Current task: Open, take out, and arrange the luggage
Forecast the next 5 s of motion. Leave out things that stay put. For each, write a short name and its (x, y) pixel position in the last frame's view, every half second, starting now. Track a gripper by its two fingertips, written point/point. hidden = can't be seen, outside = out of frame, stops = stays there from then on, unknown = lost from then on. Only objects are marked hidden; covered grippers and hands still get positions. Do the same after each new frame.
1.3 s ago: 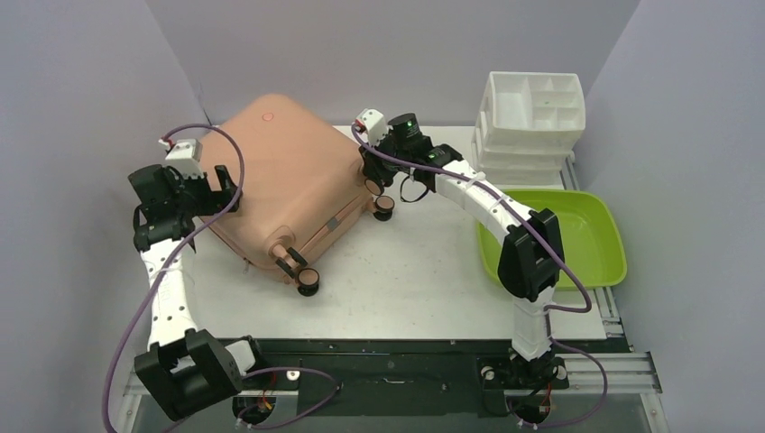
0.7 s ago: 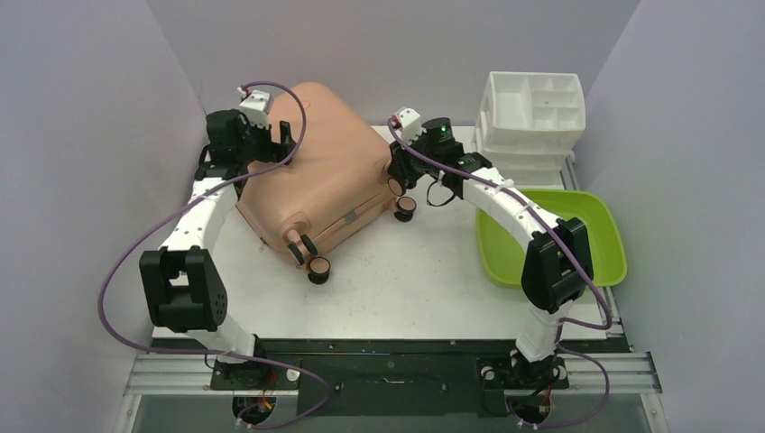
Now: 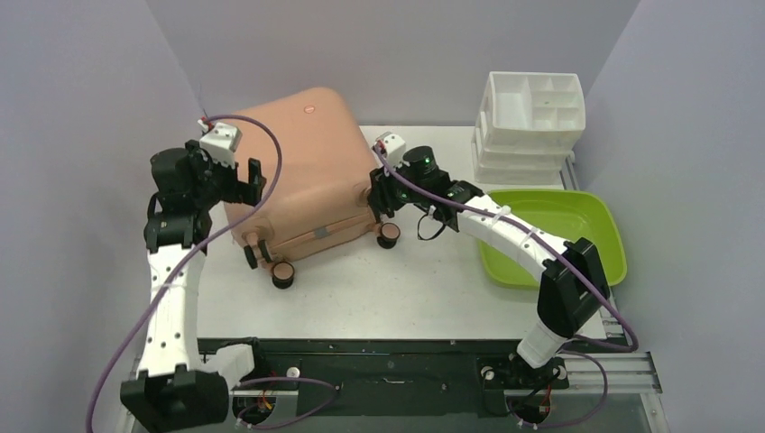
pink hard-shell suitcase: (304, 179) (302, 177) (301, 174) (300, 171) (299, 168) (298, 165) (299, 164) (301, 163) stops
left gripper: (256, 201)/(255, 161) (257, 204)/(253, 166) (258, 208)/(252, 170) (259, 211)/(250, 174) (261, 214)/(249, 178) (262, 218)/(248, 182) (268, 220)/(255, 184) (274, 221)/(262, 186) (281, 223)/(269, 188) (287, 225)/(276, 190) (293, 227)/(283, 192)
right gripper: (381, 216)/(372, 199) (366, 222)/(360, 204) (351, 227)/(348, 209) (337, 232)/(336, 214) (322, 238)/(324, 219) (307, 243)/(312, 224) (311, 242)/(315, 224) (314, 242)/(317, 224) (317, 242)/(320, 224) (321, 241)/(323, 224) (324, 241)/(326, 224)

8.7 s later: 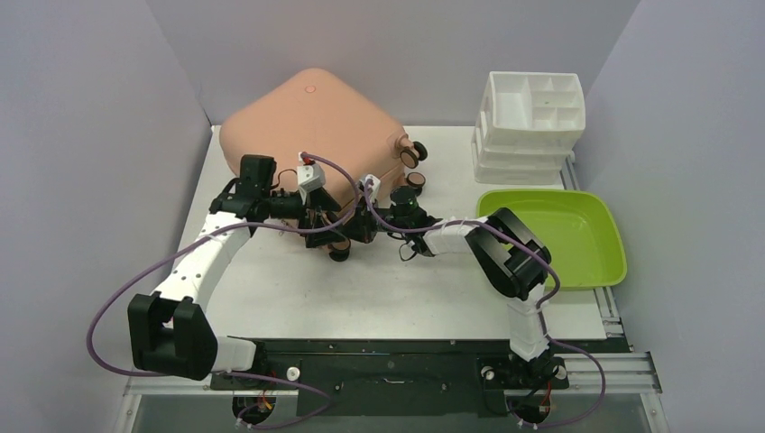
pink hard-shell suitcase: (318, 155) (321, 155) (322, 155) (322, 155) (328, 154) (351, 154) (348, 158) (294, 163) (274, 165) stops
left gripper: (338, 240)/(335, 206) (334, 236)/(340, 214) (333, 235)/(343, 217) (333, 235)/(344, 218) (327, 246)/(340, 234) (323, 242)/(335, 231) (327, 226)/(333, 204) (327, 237)/(330, 209) (316, 245)/(320, 219) (294, 252)/(305, 228) (275, 258)/(293, 232)
right gripper: (348, 238)/(345, 224) (358, 237)/(355, 225) (370, 220)/(366, 209) (376, 209)/(373, 198) (390, 201)/(387, 190) (421, 189)/(418, 178) (414, 195)/(411, 183) (356, 215)/(352, 203) (345, 233)/(339, 222) (344, 240)/(336, 230) (318, 233)/(311, 222)

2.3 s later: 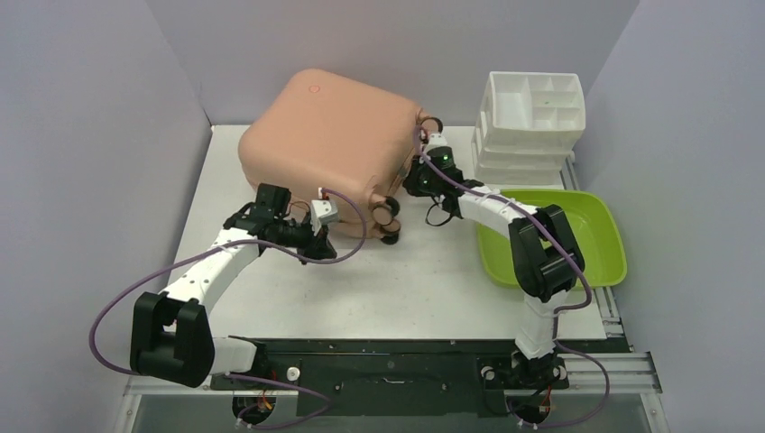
pink hard-shell suitcase: (336, 153) (370, 155) (317, 161) (274, 165) stops
left gripper: (320, 258)/(335, 252) (326, 222)/(335, 203) (327, 232)/(331, 207) (324, 243)/(326, 213) (305, 248)/(312, 226) (278, 256)/(295, 229) (275, 261)/(292, 234) (275, 267)/(291, 239) stops
right gripper: (408, 191)/(404, 181) (438, 187)/(436, 175) (381, 206)/(378, 194) (337, 226)/(333, 214) (356, 242)/(348, 233) (321, 234)/(314, 224) (321, 233)/(314, 222) (327, 233)/(319, 221) (333, 233)/(325, 220) (336, 231)/(329, 217) (347, 220)/(340, 206)

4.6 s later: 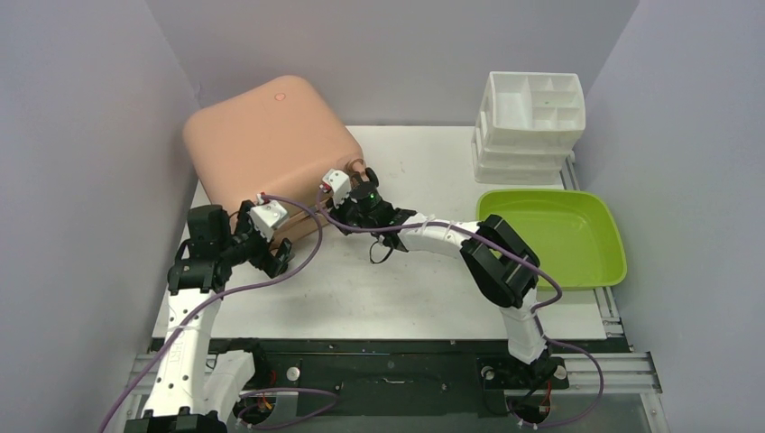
right gripper: (337, 230)/(330, 215) (350, 217)/(343, 203) (339, 235)/(329, 222) (323, 229)/(313, 216) (328, 231)/(319, 220) (330, 230)/(321, 219) (324, 222)/(315, 212) (337, 218)/(328, 205) (345, 213)/(338, 200) (353, 202)/(353, 190) (378, 195)/(376, 181)

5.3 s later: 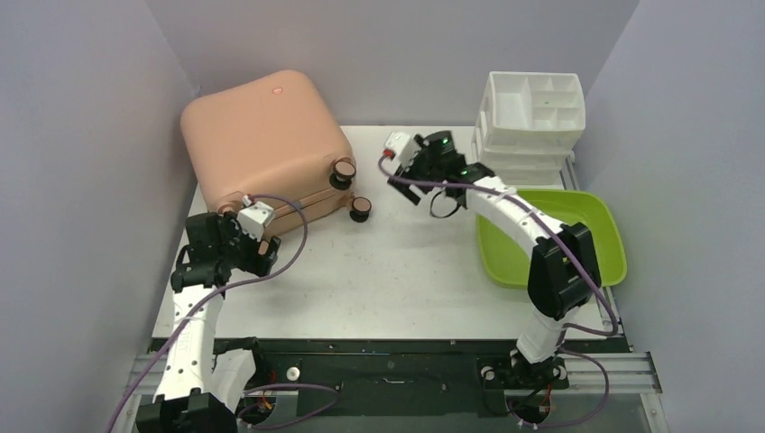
left gripper: (262, 273)/(277, 242) (248, 236)/(250, 197) (245, 213)/(246, 176) (243, 191)/(242, 155) (241, 168)/(238, 135) (252, 171)/(249, 136) (248, 200)/(244, 161) (261, 231)/(258, 199) (263, 249)/(268, 226) (260, 258)/(270, 238) (259, 261)/(270, 242)
right gripper: (414, 202)/(391, 181) (398, 153)/(387, 122) (382, 166)/(371, 139) (365, 178)/(355, 157) (348, 191)/(339, 174) (339, 216)/(331, 200) (344, 261)/(328, 256) (372, 270)/(354, 261) (343, 236)/(347, 218) (332, 227)/(339, 211) (330, 225)/(332, 211)

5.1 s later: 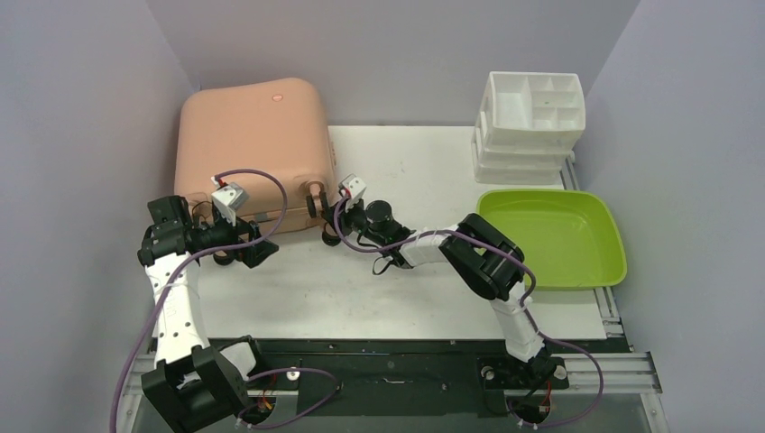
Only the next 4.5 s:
left gripper: (258, 262)/(270, 243) (258, 262)/(270, 242) (257, 261)/(269, 242) (257, 260)/(269, 241) (255, 259)/(266, 238) (254, 258)/(264, 234) (253, 257)/(263, 233) (249, 258)/(256, 231) (244, 257)/(250, 227) (239, 255)/(243, 222)
right gripper: (329, 225)/(330, 211) (326, 224)/(325, 211) (324, 224)/(320, 211) (325, 222)/(319, 210) (344, 215)/(337, 204) (364, 209)/(355, 197) (363, 200)/(356, 185) (356, 200)/(353, 184) (365, 201)/(359, 187) (373, 203)/(366, 190)

